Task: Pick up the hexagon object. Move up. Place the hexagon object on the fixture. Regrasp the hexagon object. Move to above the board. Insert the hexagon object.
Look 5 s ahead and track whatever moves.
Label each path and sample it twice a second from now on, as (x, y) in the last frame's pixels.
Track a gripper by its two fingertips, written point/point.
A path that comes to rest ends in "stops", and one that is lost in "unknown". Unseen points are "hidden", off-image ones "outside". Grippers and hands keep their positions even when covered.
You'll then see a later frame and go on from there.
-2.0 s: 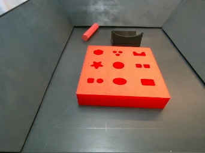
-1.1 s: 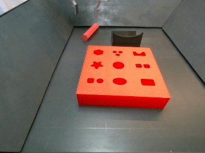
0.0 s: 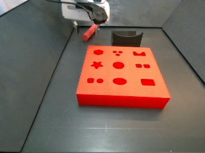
red hexagonal peg: (91, 32) (91, 32) (89, 32) (89, 30) (89, 28) (89, 23) (89, 17) (89, 7) (92, 4) (97, 4) (103, 4)
gripper: (96, 36)/(79, 34) (95, 39)/(80, 37) (91, 38)/(84, 38) (91, 38)/(84, 37) (91, 38)/(84, 37) (91, 30)/(84, 29) (91, 22)/(84, 22) (91, 14)/(83, 13) (90, 2)/(82, 2) (97, 4)/(88, 5) (107, 8)/(98, 9)

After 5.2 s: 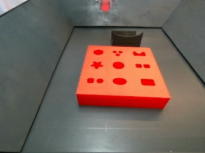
red hexagonal peg: (105, 4) (113, 5) (121, 6) (128, 6) (128, 12) (127, 17) (127, 29) (127, 32) stops
gripper: (111, 9)/(102, 10) (121, 9)/(112, 10) (134, 7)/(124, 8) (137, 6)/(127, 7) (138, 6)/(127, 6) (136, 15)/(125, 14) (133, 31)/(124, 30) (141, 28)/(119, 27) (145, 11)/(121, 11) outside outside

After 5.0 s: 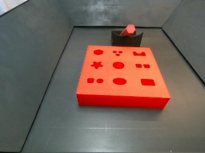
red hexagonal peg: (127, 32) (127, 32) (127, 32) (127, 32) (127, 32) (127, 32) (127, 32) (127, 32) (126, 31) (125, 20) (125, 4)
gripper: outside outside outside outside outside outside (144, 6)/(122, 5) (141, 22)/(120, 22) (135, 34)/(123, 34) (133, 22)/(123, 22) (135, 2)/(124, 3)

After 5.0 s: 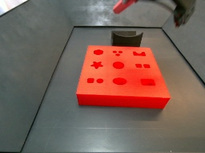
red hexagonal peg: (125, 4) hidden hidden (103, 2) (103, 3) (103, 5) (101, 7) (99, 12) (96, 17) (95, 27) (98, 29)
gripper: (135, 2)/(124, 3) outside outside outside outside outside outside outside (103, 3)/(90, 2) (102, 19)/(90, 17) (104, 21)/(92, 19)

